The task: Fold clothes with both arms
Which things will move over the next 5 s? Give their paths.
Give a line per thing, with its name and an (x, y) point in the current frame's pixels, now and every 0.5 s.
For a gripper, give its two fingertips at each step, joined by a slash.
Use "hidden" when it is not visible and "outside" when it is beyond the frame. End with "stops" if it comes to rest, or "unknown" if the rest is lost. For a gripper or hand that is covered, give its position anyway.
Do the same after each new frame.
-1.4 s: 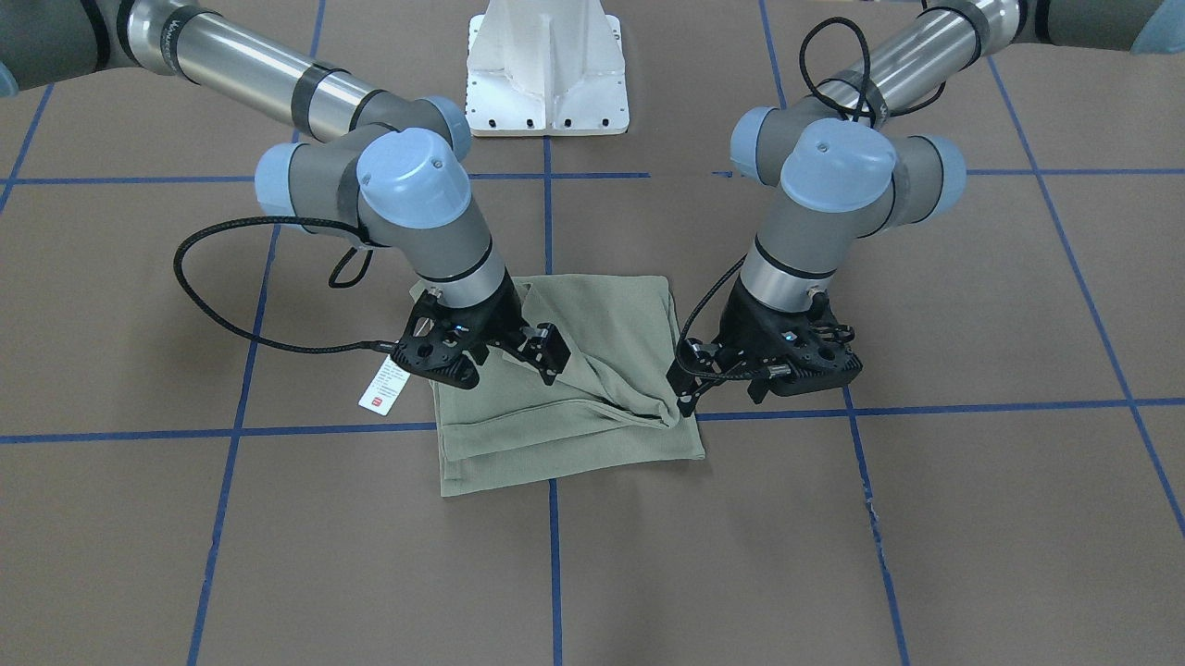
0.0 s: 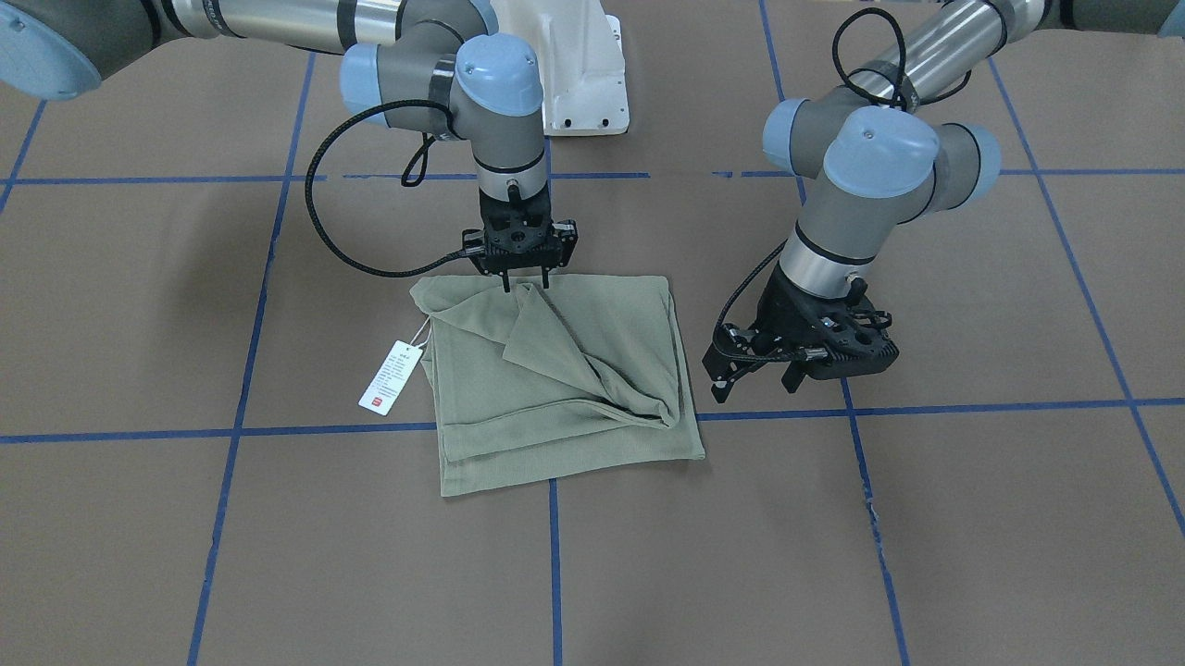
robot's right gripper: (545, 285)/(510, 289) (545, 288)/(513, 293) (538, 294)/(518, 297) (525, 297)/(525, 297) (515, 311)/(515, 311) (504, 326)/(493, 328) (539, 299)/(506, 307) (551, 297)/(517, 305) (534, 305)/(530, 306) (527, 314)/(526, 315) (493, 355)/(491, 356)

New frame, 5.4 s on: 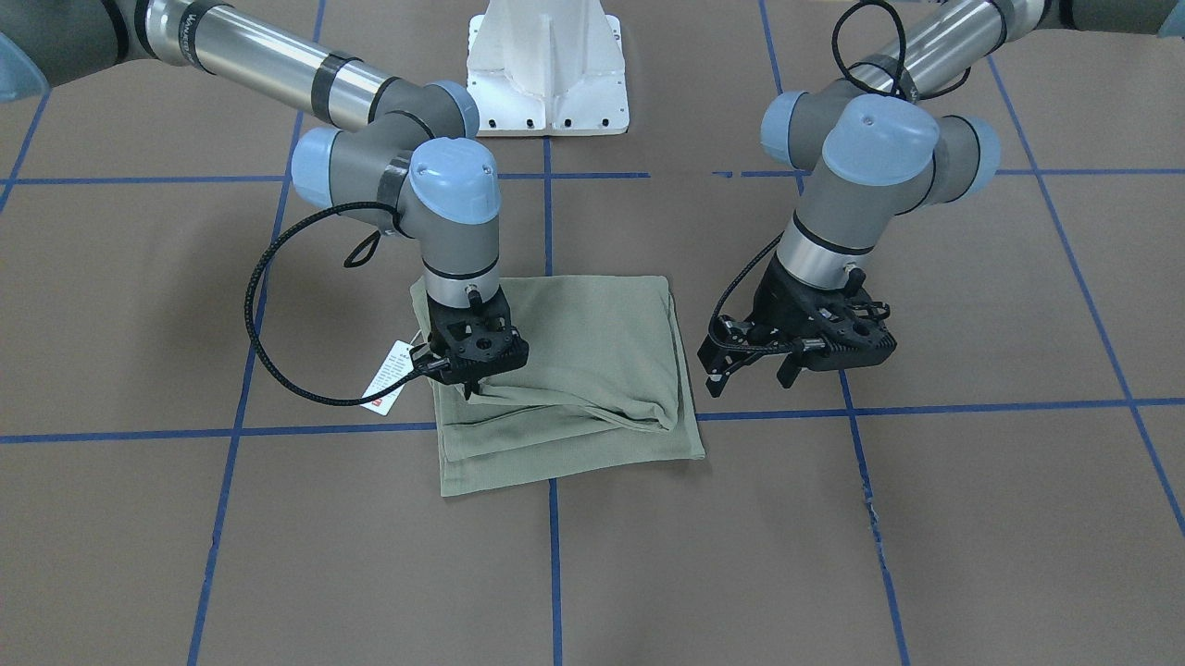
robot's left gripper: (778, 385)/(713, 392) (777, 385)/(712, 392) (779, 385)/(714, 392) (832, 393)/(762, 394) (1039, 398)/(958, 382) outside/(1142, 328) outside outside outside stops
robot's right gripper: (473, 394)/(471, 394) (464, 416)/(463, 417) (475, 418)/(434, 428) (428, 432)/(351, 447) (207, 448)/(118, 470) outside outside outside outside outside outside

